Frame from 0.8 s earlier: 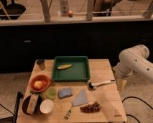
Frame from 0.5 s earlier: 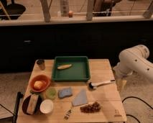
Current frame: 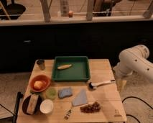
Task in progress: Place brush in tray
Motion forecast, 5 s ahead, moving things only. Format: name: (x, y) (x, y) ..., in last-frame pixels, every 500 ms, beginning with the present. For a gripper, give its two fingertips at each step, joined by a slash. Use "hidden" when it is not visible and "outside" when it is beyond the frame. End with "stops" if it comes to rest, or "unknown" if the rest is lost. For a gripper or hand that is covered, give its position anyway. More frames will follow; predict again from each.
white dish brush with black bristles: (100, 84) (100, 84) (100, 84) (100, 84) (100, 84) (100, 84) (100, 84) (100, 84) (100, 84) (99, 83) (97, 81)
robot's right gripper: (119, 90)/(114, 71) (119, 90)/(114, 71) (117, 90)/(113, 73) (116, 90)/(111, 73) (114, 89)/(109, 74) (113, 90)/(108, 75) (111, 91)/(106, 77) (110, 93)/(106, 78) (110, 93)/(106, 79) (109, 93)/(105, 79) (108, 93)/(105, 81)

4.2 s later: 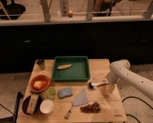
white dish brush with black bristles: (100, 84) (98, 82) (96, 80) (94, 78) (92, 76) (90, 74) (88, 72) (85, 70) (83, 68) (81, 66) (76, 65)
green tray: (71, 69) (70, 68) (68, 68) (67, 68) (66, 67) (64, 67) (63, 66) (62, 66) (60, 65) (59, 65) (55, 64)
yellow corn cob: (65, 67) (63, 66) (62, 66) (61, 65) (60, 65) (59, 64) (58, 64) (57, 63) (56, 63) (55, 62) (52, 60)
metal cup: (41, 64) (41, 64) (40, 64) (40, 64) (40, 64) (40, 64) (39, 63) (39, 63) (39, 63) (38, 63) (35, 61)
robot's right gripper: (110, 93)/(106, 79) (109, 93)/(105, 80) (108, 92)/(105, 82) (107, 87)/(107, 85) (108, 83)/(107, 82) (105, 77)/(104, 76) (100, 74)/(100, 73) (97, 70)/(96, 69) (93, 67)/(93, 66) (88, 65)/(88, 64) (82, 63)/(82, 62)

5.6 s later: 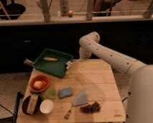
white dish brush with black bristles: (74, 63) (73, 62) (71, 62) (70, 61) (68, 60) (67, 60) (66, 59) (64, 58) (63, 57) stops
robot's right gripper: (81, 62)/(81, 61) (81, 57)/(81, 56) (79, 57)/(79, 56) (77, 56)/(76, 55) (74, 55)/(73, 54) (71, 54)/(71, 54) (70, 54)/(69, 53) (69, 55)/(69, 54) stops

